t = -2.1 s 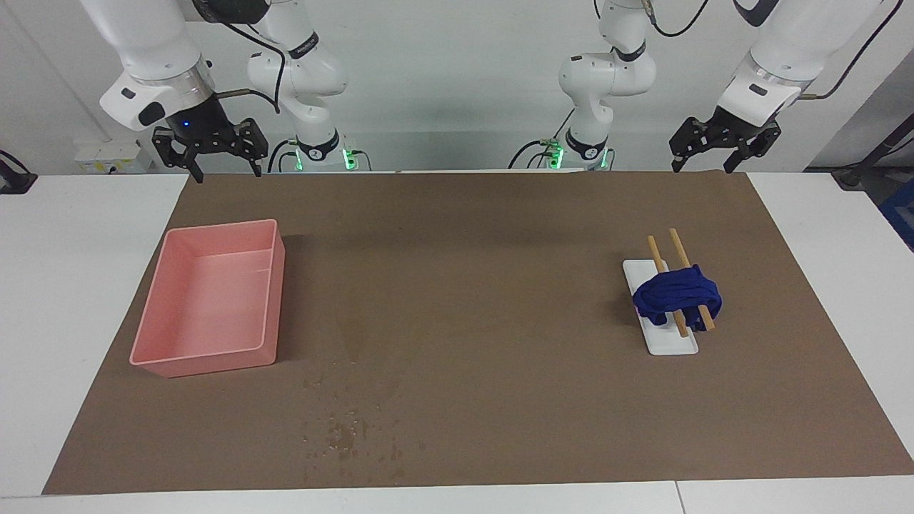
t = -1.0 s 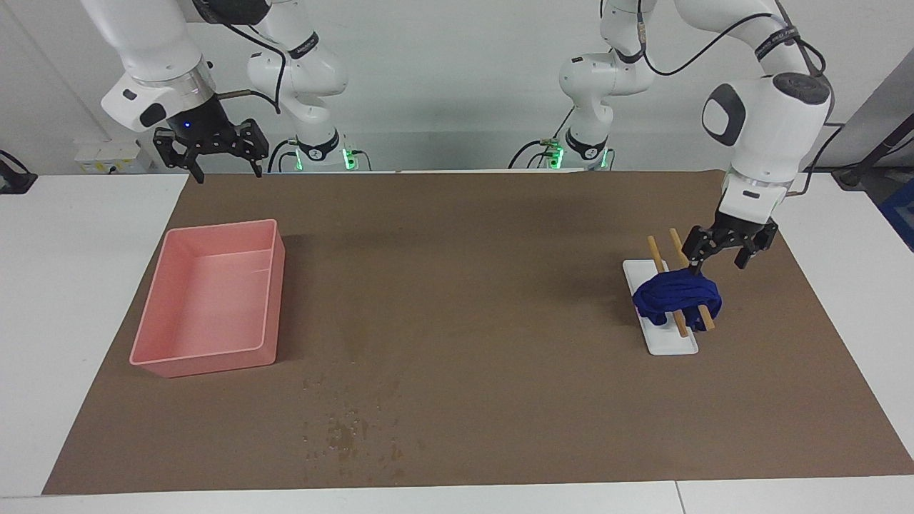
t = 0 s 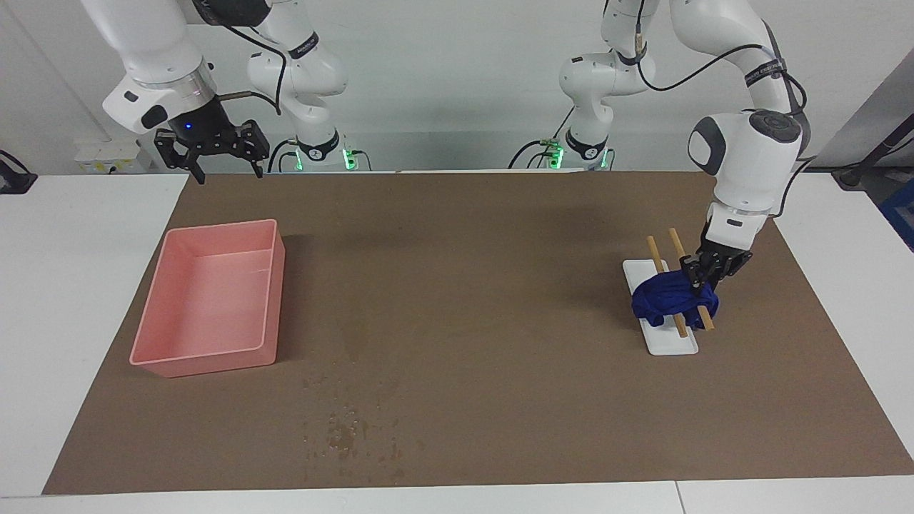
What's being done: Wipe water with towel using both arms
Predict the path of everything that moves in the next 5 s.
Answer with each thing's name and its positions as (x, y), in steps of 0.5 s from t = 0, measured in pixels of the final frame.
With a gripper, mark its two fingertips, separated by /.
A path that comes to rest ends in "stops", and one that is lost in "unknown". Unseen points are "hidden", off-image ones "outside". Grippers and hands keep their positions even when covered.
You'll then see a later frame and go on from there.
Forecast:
dark blue towel: (674, 297) (676, 296) (676, 294) (619, 269) (530, 239) (435, 211) (402, 199) (409, 198) (407, 200) (402, 199) (373, 203)
robot's left gripper: (698, 294)/(711, 291) (701, 292)/(709, 291) (689, 278)/(694, 274) (640, 243)/(640, 238) (537, 213)/(536, 207) (455, 189)/(455, 184) (415, 172)/(416, 167) (408, 170)/(409, 165) (408, 169)/(408, 165) (419, 179)/(420, 159) (488, 203)/(506, 184)
robot's right gripper: (204, 179)/(258, 174) (217, 179)/(268, 174) (228, 176)/(277, 172) (232, 176)/(281, 173) (293, 177)/(328, 180) (369, 173)/(387, 188) (398, 180)/(409, 201) (418, 189)/(426, 204) (422, 197)/(423, 199) (426, 195)/(426, 195) (393, 195)/(393, 195)

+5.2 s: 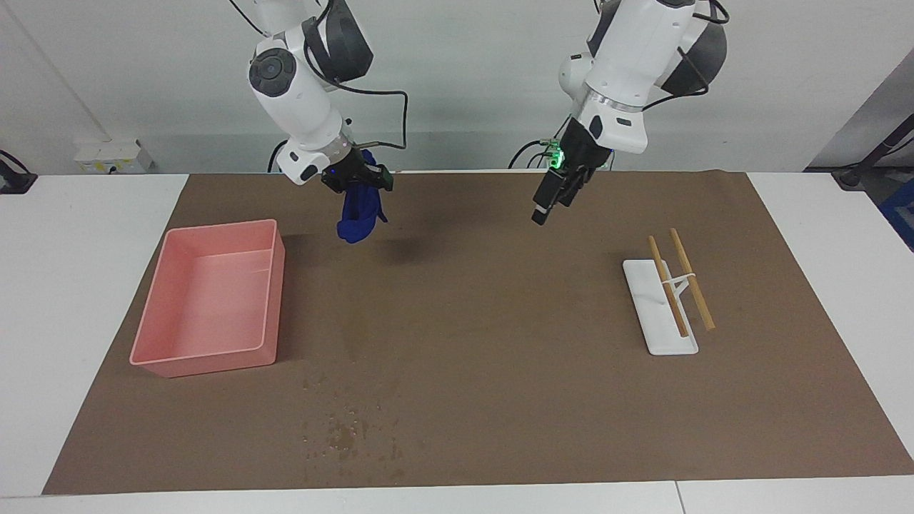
dark blue towel: (361, 204) (334, 210) (336, 223) (331, 213) (328, 208) (327, 215) (332, 221) (338, 230) (345, 257) (351, 283) (346, 334)
robot's left gripper: (536, 221)/(559, 204) (602, 222)/(634, 208) (651, 198)/(693, 189) (679, 172)/(730, 172) (671, 167)/(724, 171) (678, 165)/(731, 169) (674, 164)/(726, 168) (673, 175)/(723, 179) stops
robot's right gripper: (372, 196)/(372, 196) (338, 198)/(338, 198) (342, 211)/(342, 211) (340, 210)/(340, 210) (330, 194)/(330, 194) (334, 204)/(334, 204) (341, 212)/(341, 212) (352, 223)/(352, 223) (355, 254)/(355, 254) (366, 293)/(366, 293) (357, 338)/(357, 338)

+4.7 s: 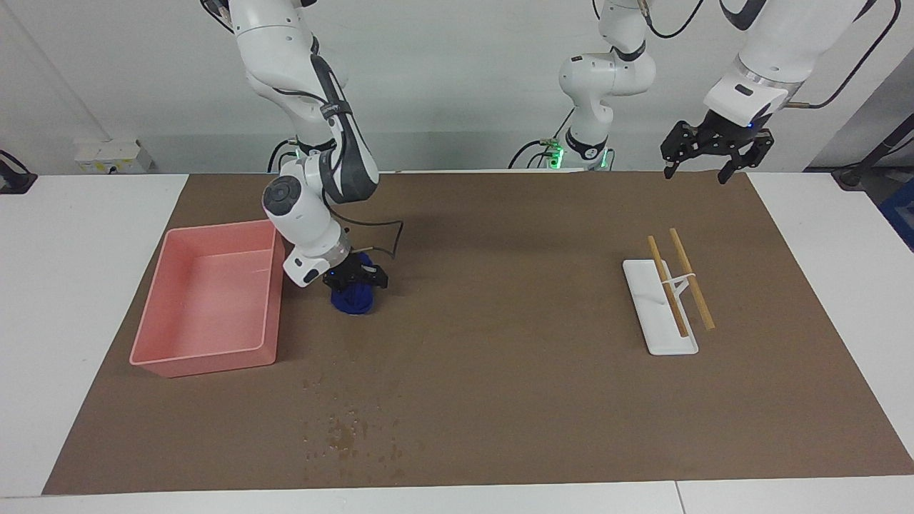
dark blue towel: (353, 290) (347, 340) (351, 355) (362, 355) (370, 330) (373, 294) (370, 275) (371, 284) (379, 304) (342, 346) (326, 365)
robot's right gripper: (365, 313)/(365, 313) (350, 347)/(350, 347) (359, 364)/(359, 364) (389, 346)/(389, 346) (388, 308)/(388, 308) (384, 277)/(384, 277) (379, 254)/(379, 254) (383, 273)/(383, 273) (390, 314)/(390, 314) (345, 351)/(345, 351) (327, 362)/(327, 362)

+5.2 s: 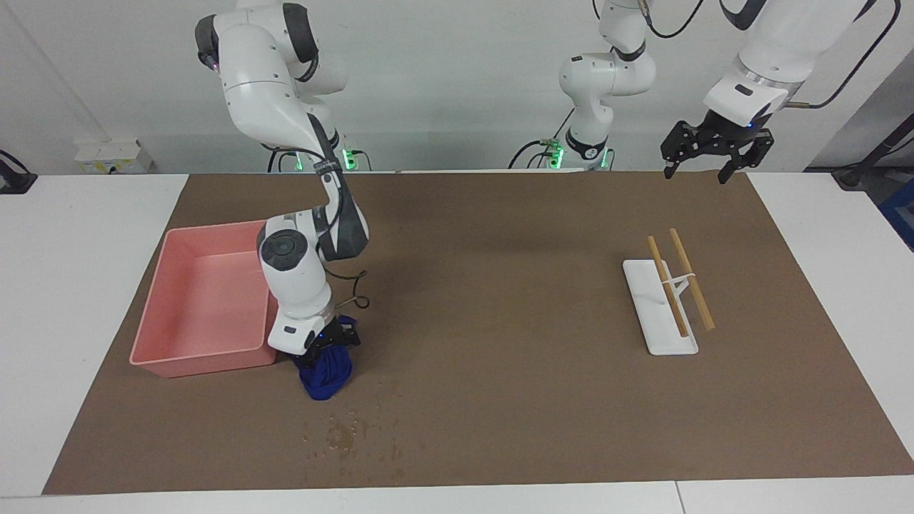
dark blue towel: (327, 366) (351, 358) (368, 336) (359, 299) (345, 260) (338, 243) (339, 241) (345, 244) (361, 269) (375, 316) (366, 346)
robot's right gripper: (347, 358)/(347, 358) (397, 339)/(397, 339) (371, 308)/(371, 308) (360, 268)/(360, 268) (347, 235)/(347, 235) (327, 201)/(327, 201) (344, 221)/(344, 221) (363, 246)/(363, 246) (377, 277)/(377, 277) (388, 318)/(388, 318) (367, 350)/(367, 350)

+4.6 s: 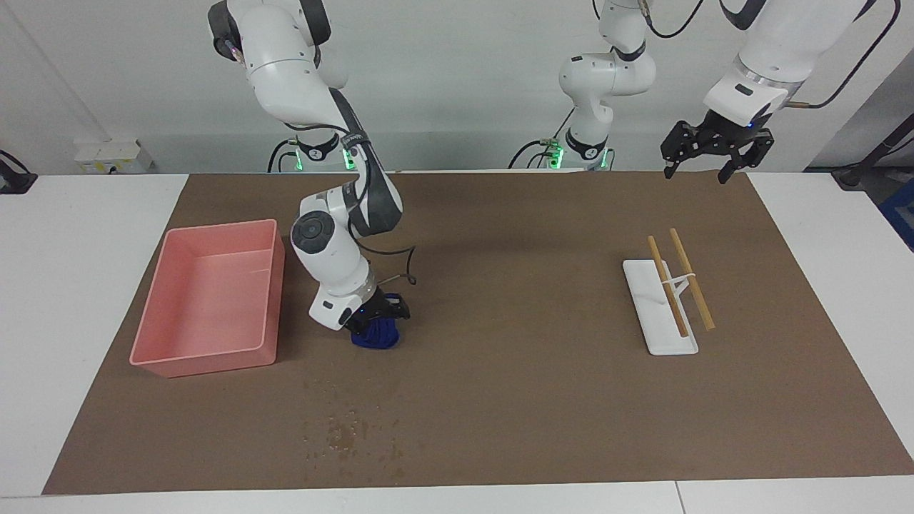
dark blue towel: (376, 327) (362, 352) (309, 331) (244, 293) (217, 279) (231, 289) (241, 296) stops
robot's right gripper: (385, 328)/(385, 328) (361, 354)/(361, 354) (314, 326)/(314, 326) (231, 271)/(231, 271) (191, 262)/(191, 262) (185, 267)/(218, 251) (170, 215)/(226, 196) (213, 157)/(268, 147) (222, 179)/(277, 167) (246, 184)/(300, 175) (230, 188)/(284, 181)

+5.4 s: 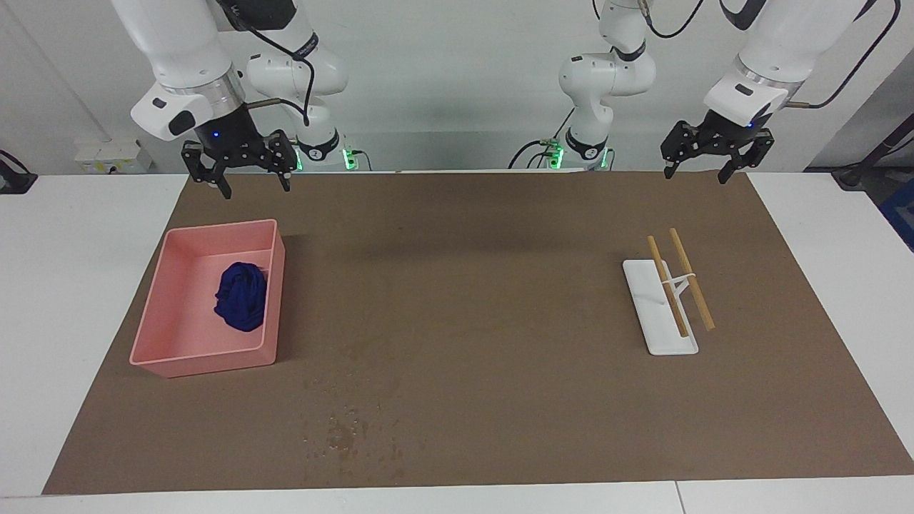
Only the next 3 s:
robot's right gripper: (230, 194)/(284, 187) (228, 200)/(283, 193) (223, 204)/(277, 198) (223, 203)/(276, 198) (223, 203)/(276, 198) (202, 206)/(256, 203) (194, 207)/(247, 205)

